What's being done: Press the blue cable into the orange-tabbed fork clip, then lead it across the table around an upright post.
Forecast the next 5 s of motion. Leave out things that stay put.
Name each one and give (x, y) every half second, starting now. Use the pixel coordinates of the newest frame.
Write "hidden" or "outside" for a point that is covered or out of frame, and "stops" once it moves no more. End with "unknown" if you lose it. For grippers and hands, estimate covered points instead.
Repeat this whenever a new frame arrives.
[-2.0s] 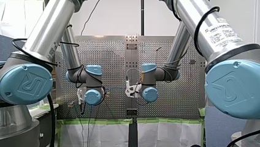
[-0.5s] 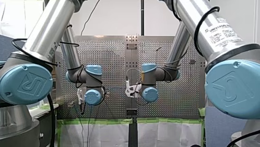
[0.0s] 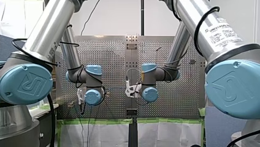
robot's left gripper: (102, 90) (102, 90) (102, 90) (102, 90) (102, 90) (102, 90) (102, 90) (101, 92) (96, 94) (92, 91) (92, 85)
robot's right gripper: (139, 87) (139, 87) (139, 87) (139, 87) (139, 87) (139, 87) (139, 86) (139, 87) (142, 98) (146, 106) (143, 93)

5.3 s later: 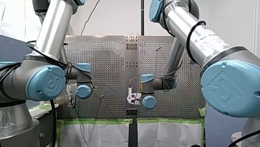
blue cable: (90, 103) (90, 104) (90, 106) (91, 108) (92, 111) (92, 111) stops
robot's left gripper: (89, 84) (86, 89) (87, 92) (90, 96) (90, 99) (92, 98) (92, 97) (93, 99) stops
robot's right gripper: (141, 95) (140, 95) (141, 94) (137, 100) (137, 103) (138, 103) (139, 104) (140, 105) (141, 107) stops

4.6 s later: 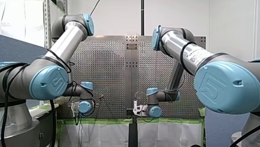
blue cable: (93, 113) (93, 113) (94, 112) (94, 111) (95, 110) (95, 109) (96, 108) stops
robot's left gripper: (93, 103) (92, 100) (93, 100) (94, 99) (95, 99) (93, 98) (92, 98) (92, 98) (91, 99) (91, 105) (94, 102)
robot's right gripper: (142, 108) (142, 107) (143, 107) (145, 105) (147, 105) (150, 103) (151, 99) stops

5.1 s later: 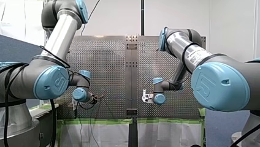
robot's left gripper: (95, 100) (97, 95) (96, 100) (95, 99) (95, 99) (98, 100) (105, 99) (107, 97) (106, 102) (109, 98) (109, 100)

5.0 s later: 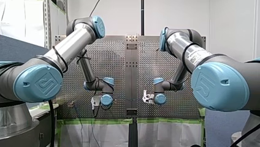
blue cable: (98, 108) (98, 108) (98, 108) (98, 108) (98, 108) (99, 106) (100, 102) (100, 100) (100, 99) (101, 97) (102, 96)
robot's left gripper: (109, 100) (109, 99) (109, 99) (108, 99) (109, 99) (114, 90) (115, 80) (116, 72) (117, 70) (118, 69) (118, 67)
robot's right gripper: (153, 99) (153, 99) (153, 99) (153, 99) (153, 99) (153, 93) (150, 81) (147, 70) (146, 60) (147, 51) (147, 45)

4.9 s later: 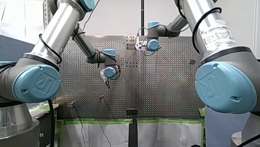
blue cable: (102, 96) (102, 95) (102, 94) (103, 93) (104, 92) (104, 91) stops
robot's left gripper: (118, 68) (120, 62) (124, 56) (127, 52) (129, 51) (131, 49) (133, 49) (134, 51) (134, 55) (134, 57) (132, 59)
robot's right gripper: (147, 46) (149, 41) (154, 37) (159, 36) (163, 37) (167, 36) (172, 37) (176, 39) (180, 43) (179, 54) (178, 60)

